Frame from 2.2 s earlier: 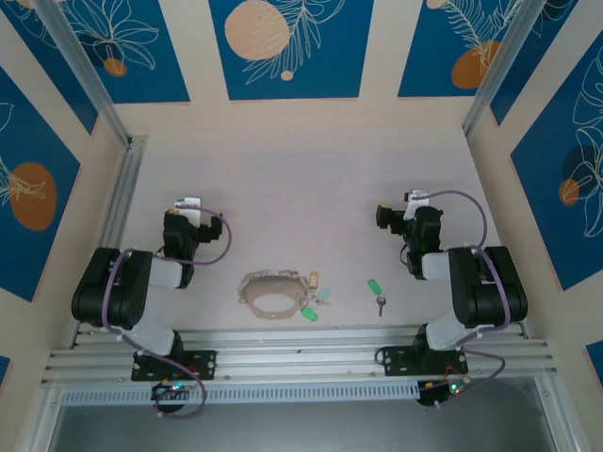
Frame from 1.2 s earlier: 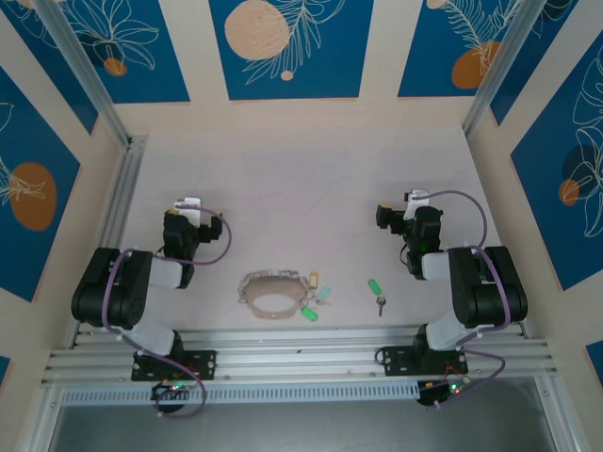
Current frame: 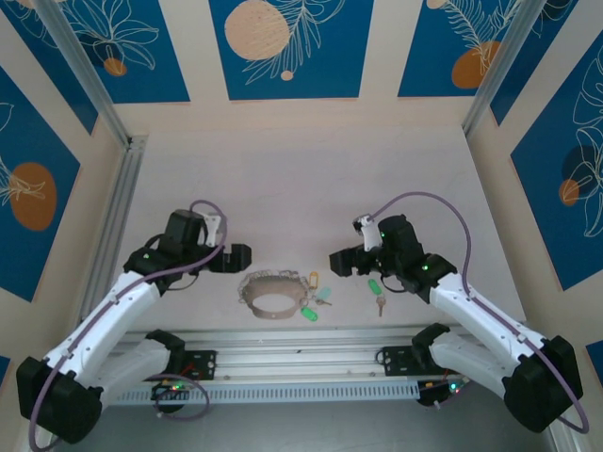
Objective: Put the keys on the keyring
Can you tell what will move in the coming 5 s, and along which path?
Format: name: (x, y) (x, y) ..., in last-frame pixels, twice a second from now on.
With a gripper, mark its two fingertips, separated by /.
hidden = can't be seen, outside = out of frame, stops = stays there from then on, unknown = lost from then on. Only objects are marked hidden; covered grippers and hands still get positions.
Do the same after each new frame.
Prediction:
large metal keyring with tagged keys: (280, 294) (280, 294) (280, 294) (280, 294) (281, 294) (281, 294) (281, 294) (277, 296) (272, 297) (266, 296) (265, 288)
robot's left gripper: (218, 253)/(248, 255) (244, 281)/(264, 287) (280, 272)/(290, 276) (306, 271)/(315, 276) (298, 277)/(308, 283) (301, 275)/(311, 282) (303, 276)/(313, 283) (299, 279)/(307, 284) (293, 284)/(302, 291) (293, 288)/(293, 288) (283, 277)/(283, 278)
robot's right gripper: (331, 258)/(353, 250) (327, 284)/(343, 275) (334, 278)/(350, 271) (345, 268)/(362, 264) (348, 265)/(365, 262) (349, 266)/(368, 261) (357, 264)/(379, 262) (364, 260)/(386, 261) (364, 262)/(384, 262) (364, 262)/(384, 263) (360, 264)/(379, 261)

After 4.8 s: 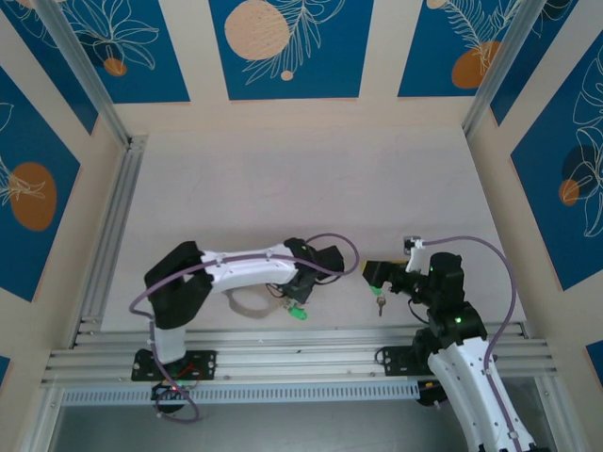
large metal keyring with tagged keys: (263, 293) (270, 283) (287, 283) (292, 282) (296, 281) (296, 281) (297, 281) (296, 281) (300, 289) (301, 281) (301, 281)
robot's left gripper: (286, 286)/(287, 286) (281, 268)/(282, 268) (287, 265)/(287, 266) (292, 262)/(292, 262) (292, 261)/(292, 261) (292, 262)/(292, 262) (293, 261)/(294, 262) (293, 261)/(294, 262) (281, 249)/(297, 265) (282, 252)/(288, 258) (292, 252)/(297, 261)
robot's right gripper: (363, 262)/(383, 262) (343, 275)/(354, 264) (301, 275)/(303, 266) (296, 276)/(297, 270) (300, 273)/(302, 266) (299, 272)/(301, 266) (297, 274)/(299, 269) (297, 271)/(297, 271) (298, 271)/(298, 270) (302, 269)/(302, 269) (303, 265)/(303, 264)

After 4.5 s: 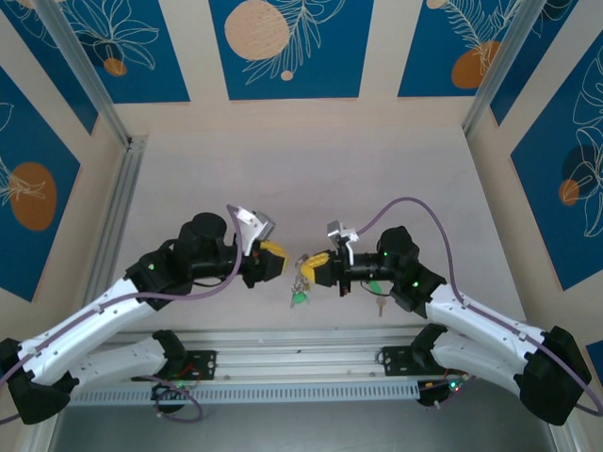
large metal keyring with tagged keys: (301, 281) (301, 281) (301, 281) (300, 283) (298, 287) (289, 303) (296, 302) (301, 297) (303, 290) (304, 292) (305, 294)
robot's left gripper: (283, 252)/(288, 258) (292, 252)/(298, 261) (299, 257)/(299, 258) (291, 258)/(292, 259) (290, 269)/(290, 269) (288, 281)/(289, 282) (292, 284)/(292, 284) (290, 286)/(290, 286) (287, 274)/(292, 294) (300, 264)/(303, 275) (306, 267)/(307, 271)
robot's right gripper: (302, 269)/(302, 269) (303, 265)/(303, 264) (302, 262)/(302, 262) (314, 269)/(318, 257) (310, 281)/(313, 269) (306, 281)/(308, 269) (296, 285)/(296, 277) (295, 283)/(295, 283) (306, 270)/(306, 269) (308, 274)/(308, 273) (311, 270)/(311, 270)

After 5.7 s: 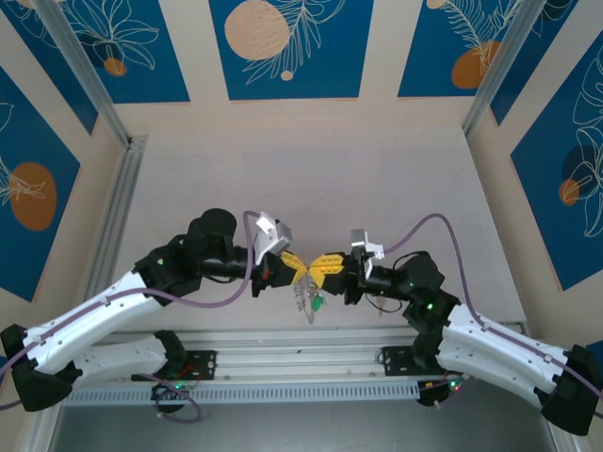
large metal keyring with tagged keys: (309, 295) (299, 296) (292, 311) (297, 310) (293, 314) (297, 315) (297, 315) (298, 315) (299, 315) (301, 312) (305, 304)
robot's left gripper: (305, 270)/(305, 271) (295, 277)/(295, 277) (290, 289)/(290, 290) (294, 293)/(294, 294) (293, 295)/(293, 295) (293, 295)/(293, 295) (293, 295)/(293, 295) (293, 295)/(293, 296) (293, 295)/(293, 295) (295, 290)/(295, 296) (289, 289)/(290, 302)
robot's right gripper: (311, 269)/(311, 265) (314, 281)/(317, 265) (308, 296)/(310, 280) (297, 300)/(297, 285) (294, 296)/(294, 293) (296, 297)/(296, 288) (298, 295)/(297, 290) (298, 294)/(298, 289) (298, 294)/(298, 291) (302, 290)/(302, 290) (307, 289)/(307, 289)

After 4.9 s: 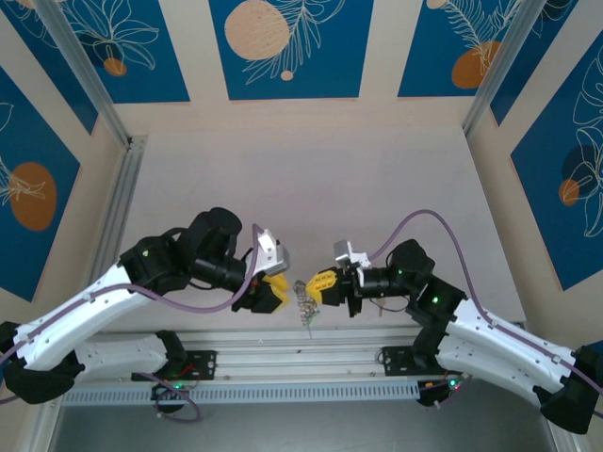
large metal keyring with tagged keys: (305, 304) (306, 302) (305, 303) (306, 305) (308, 301) (310, 299) (309, 298) (308, 298) (299, 293) (292, 298) (288, 305)
robot's left gripper: (287, 290)/(288, 303) (295, 281)/(296, 292) (297, 278)/(298, 287) (299, 280)/(300, 290) (298, 268)/(301, 292) (301, 264)/(304, 283) (304, 275)/(304, 276) (304, 275)/(304, 276) (294, 271)/(295, 272) (284, 284)/(284, 285) (281, 283)/(281, 284)
robot's right gripper: (307, 289)/(307, 289) (310, 284)/(310, 283) (310, 284)/(310, 283) (309, 282)/(309, 281) (310, 281)/(310, 280) (311, 280)/(311, 279) (311, 276)/(311, 276) (312, 276)/(312, 272) (317, 269)/(327, 250) (358, 274)/(380, 276) (378, 297)/(394, 306)

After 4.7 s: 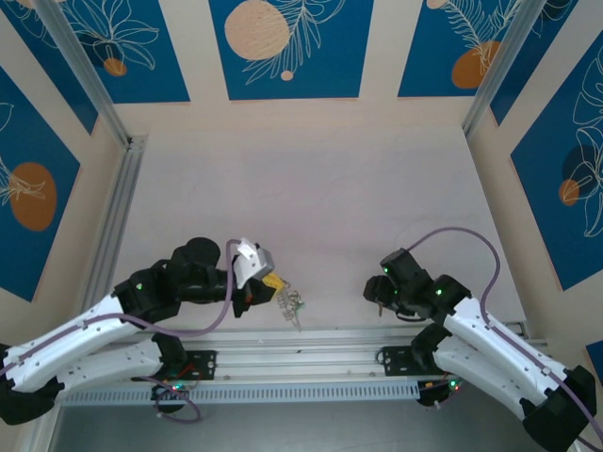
robot's right gripper: (370, 291)/(390, 298) (378, 293)/(393, 301) (374, 288)/(387, 294) (373, 288)/(389, 297) (371, 288)/(384, 295) (368, 292)/(378, 297) (372, 295)/(374, 296) (369, 295)/(381, 299) (366, 285)/(379, 289) (361, 285)/(380, 291) (357, 291)/(373, 296)

